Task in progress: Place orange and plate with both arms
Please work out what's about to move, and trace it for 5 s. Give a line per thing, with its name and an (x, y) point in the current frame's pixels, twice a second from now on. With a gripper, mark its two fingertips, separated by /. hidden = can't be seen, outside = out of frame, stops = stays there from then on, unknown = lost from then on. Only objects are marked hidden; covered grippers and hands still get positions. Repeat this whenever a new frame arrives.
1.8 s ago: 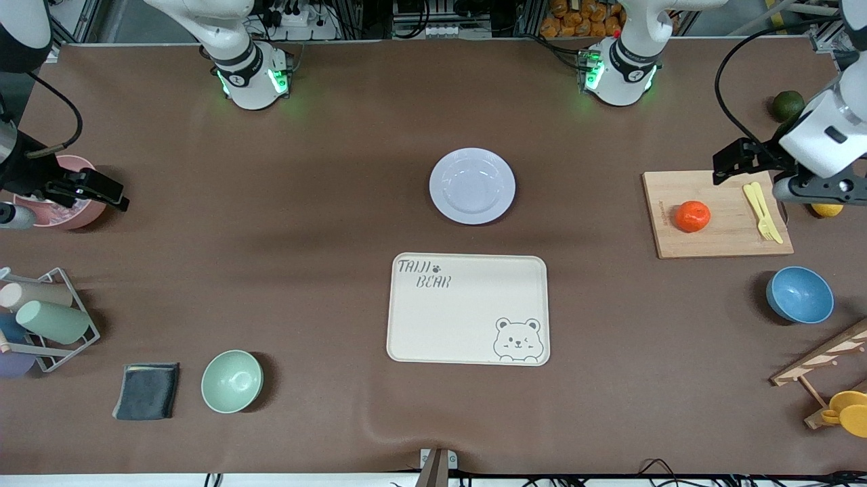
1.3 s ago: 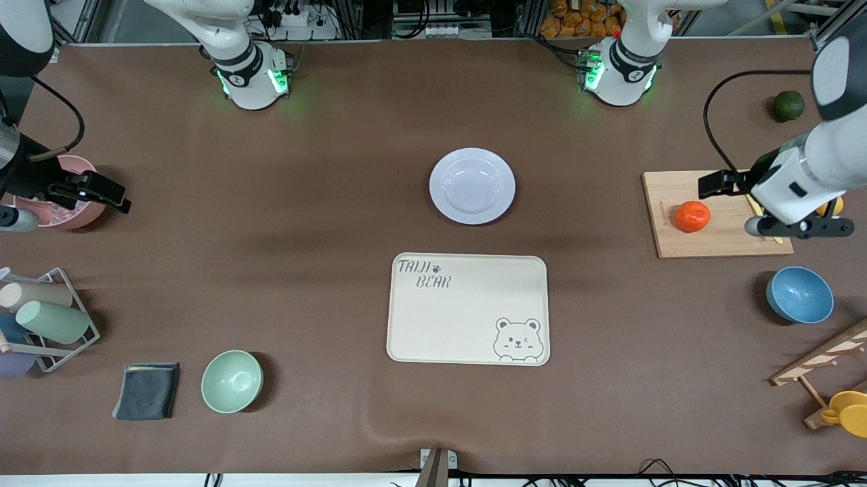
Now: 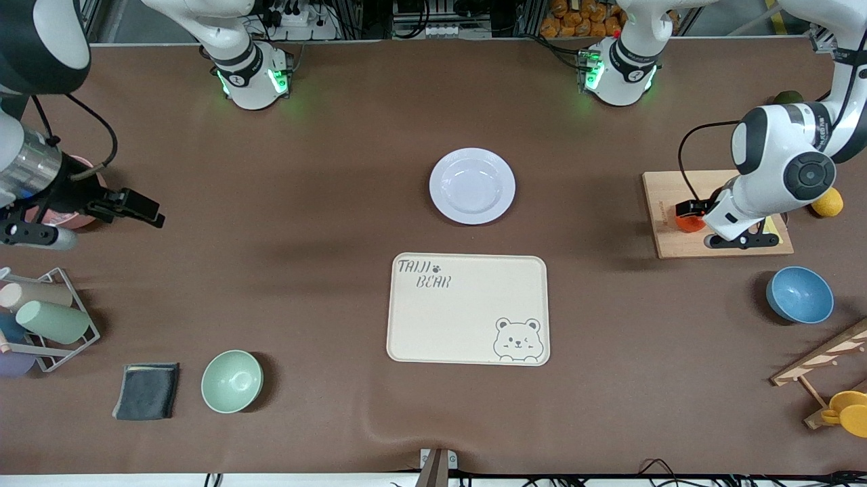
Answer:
orange: (692, 216) (692, 216) (692, 216) (692, 216) (692, 216) (669, 212) (645, 207) (582, 172) (523, 148) (492, 163) (473, 174)
robot's left gripper: (682, 214)/(722, 212) (682, 213)/(720, 212) (683, 215)/(720, 215) (676, 217)/(713, 217) (677, 214)/(705, 214) (681, 219)/(709, 220) (642, 209)/(672, 209) (553, 177)/(583, 173) (487, 144)/(516, 140) (464, 159)/(491, 154) (455, 174)/(480, 167)
robot's right gripper: (114, 218)/(160, 223) (127, 241)/(172, 241) (147, 242)/(187, 240) (168, 241)/(205, 239) (176, 239)/(213, 237) (190, 239)/(225, 237) (216, 240)/(247, 238) (231, 237)/(259, 236) (276, 240)/(296, 244) (297, 246)/(311, 247) (332, 245)/(348, 244)

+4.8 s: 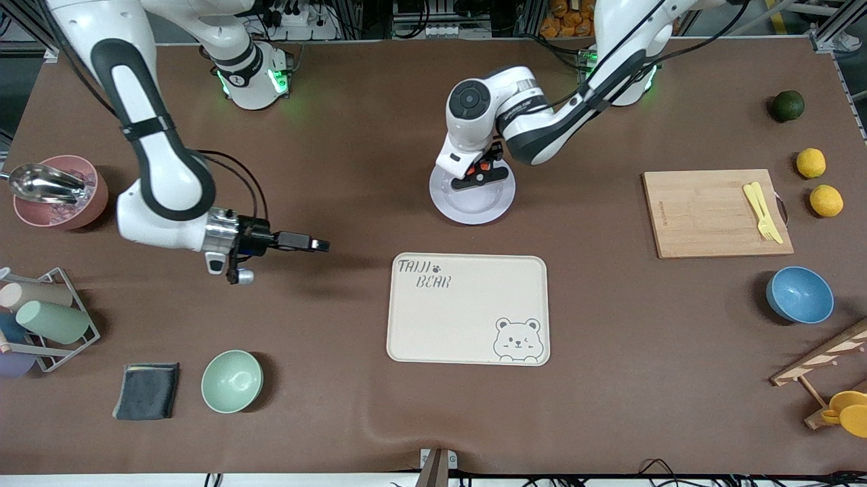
orange: (474, 172) (471, 177) (468, 182) (466, 186) (464, 187) (463, 187) (463, 187) (463, 187) (463, 187) (473, 196) (485, 201)
robot's left gripper: (459, 169)/(484, 163) (453, 176)/(477, 170) (452, 181)/(479, 172) (439, 195)/(471, 181) (468, 231)/(501, 211) (501, 246)/(536, 226) (537, 259)/(575, 240) (576, 267)/(617, 251) (611, 268)/(655, 258) (638, 253)/(685, 247) (676, 227)/(726, 228)
robot's right gripper: (316, 247)/(329, 246) (335, 245)/(350, 244) (335, 244)/(350, 242) (338, 243)/(354, 240) (350, 236)/(366, 233) (386, 220)/(402, 216) (407, 210)/(420, 208) (421, 203)/(431, 201) (428, 199)/(437, 198) (441, 193)/(442, 193) (443, 194)/(444, 193)

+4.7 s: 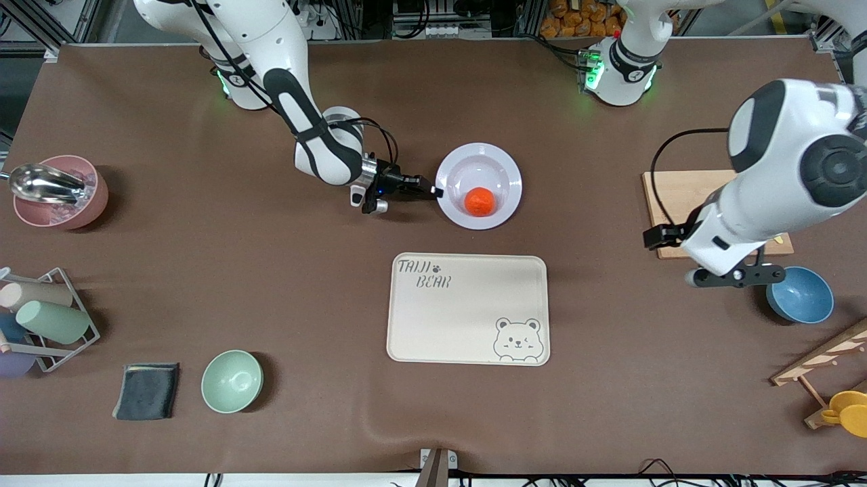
orange: (478, 202) (491, 200) (496, 208) (494, 245) (489, 289) (483, 311) stops
white plate: (478, 185) (481, 190) (486, 196) (487, 231) (486, 275) (479, 298) (475, 301) stops
robot's left gripper: (652, 245)/(701, 242) (681, 209)/(734, 210) (689, 172)/(745, 179) (720, 160)/(778, 164) (718, 161)/(776, 165) (719, 167)/(777, 171) stops
robot's right gripper: (442, 193)/(443, 193) (446, 196)/(446, 196) (451, 200)/(451, 200) (449, 226)/(449, 226) (446, 276)/(446, 276) (440, 292)/(441, 292) (438, 295)/(439, 296) (423, 299)/(428, 300) (410, 302)/(416, 305) (383, 314)/(388, 319) (336, 315)/(343, 319)

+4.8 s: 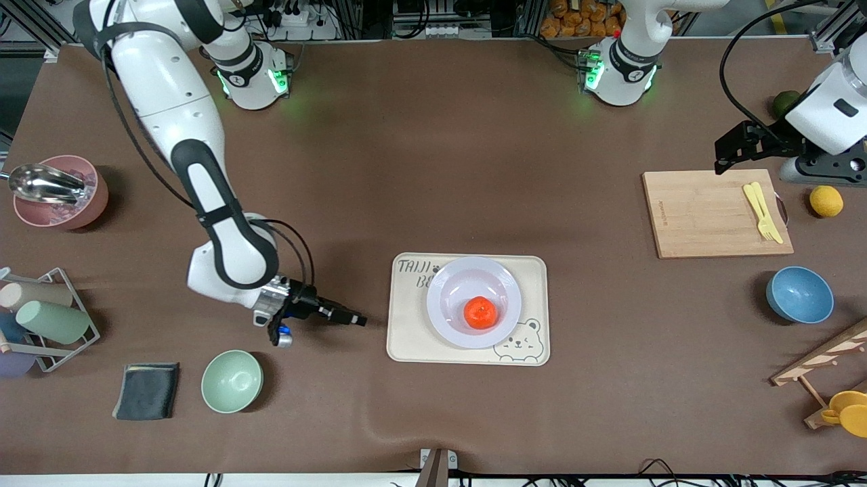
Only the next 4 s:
robot's right gripper: (360, 317)/(366, 321) (291, 314)/(302, 318) (213, 304)/(236, 304) (157, 281)/(192, 276) (132, 231)/(172, 229) (97, 210)/(144, 210) (79, 217)/(131, 219) (57, 221)/(111, 225) (59, 222)/(114, 225)

